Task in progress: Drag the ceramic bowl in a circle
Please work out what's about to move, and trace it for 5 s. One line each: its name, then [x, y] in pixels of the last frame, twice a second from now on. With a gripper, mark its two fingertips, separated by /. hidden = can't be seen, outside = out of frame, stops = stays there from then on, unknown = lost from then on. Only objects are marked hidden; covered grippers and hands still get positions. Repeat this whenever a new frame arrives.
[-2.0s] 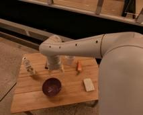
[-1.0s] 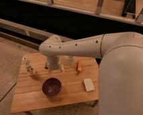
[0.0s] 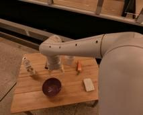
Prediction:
purple ceramic bowl: [52, 87] [52, 87] [52, 87] [52, 87] [52, 87] [52, 87] [51, 87] [52, 85] [54, 84] [50, 82] [47, 81]
robot's right gripper: [50, 76]/[64, 74] [50, 76]/[64, 74] [50, 77]/[64, 75] [51, 81]/[64, 79] [55, 86]/[68, 83] [54, 88]/[66, 85] [57, 88]/[63, 86] [60, 86]/[61, 86] [62, 83]/[63, 83] [59, 79]/[60, 79] [52, 77]/[53, 77]

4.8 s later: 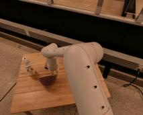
purple ceramic bowl: [48, 80] [45, 83] [41, 86] [43, 88] [49, 91] [55, 90] [60, 84] [57, 78] [51, 76] [43, 80] [41, 86]
robot's right gripper: [55, 77]/[56, 77] [50, 77]/[50, 77] [48, 80]/[49, 80] [49, 86]/[50, 85] [55, 90]/[56, 89] [64, 86]/[65, 86] [68, 80]/[69, 79] [64, 73]/[65, 73] [58, 71]/[58, 71] [49, 73]/[50, 73] [45, 80]/[46, 80]

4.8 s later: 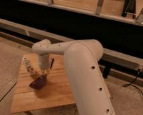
purple ceramic bowl: [39, 83] [44, 91] [50, 98] [57, 93] [60, 86] [56, 80] [47, 80] [39, 85] [40, 95] [48, 99] [56, 94]
robot's right gripper: [46, 77]/[47, 77] [46, 86]/[47, 86] [55, 91]/[56, 90] [64, 88]/[65, 87] [67, 81]/[68, 81] [63, 75]/[63, 75] [53, 75]/[54, 74] [45, 78]/[46, 78] [46, 89]/[47, 88] [56, 93]/[57, 92] [64, 89]/[65, 88]

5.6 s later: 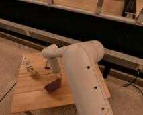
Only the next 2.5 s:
purple ceramic bowl: [53, 86] [46, 82] [45, 81] [46, 79] [46, 81] [46, 81]
robot's right gripper: [60, 81]/[61, 81] [53, 76]/[54, 76] [52, 76]/[53, 75] [54, 74]/[54, 74] [55, 77]/[56, 76] [52, 78]/[58, 77]

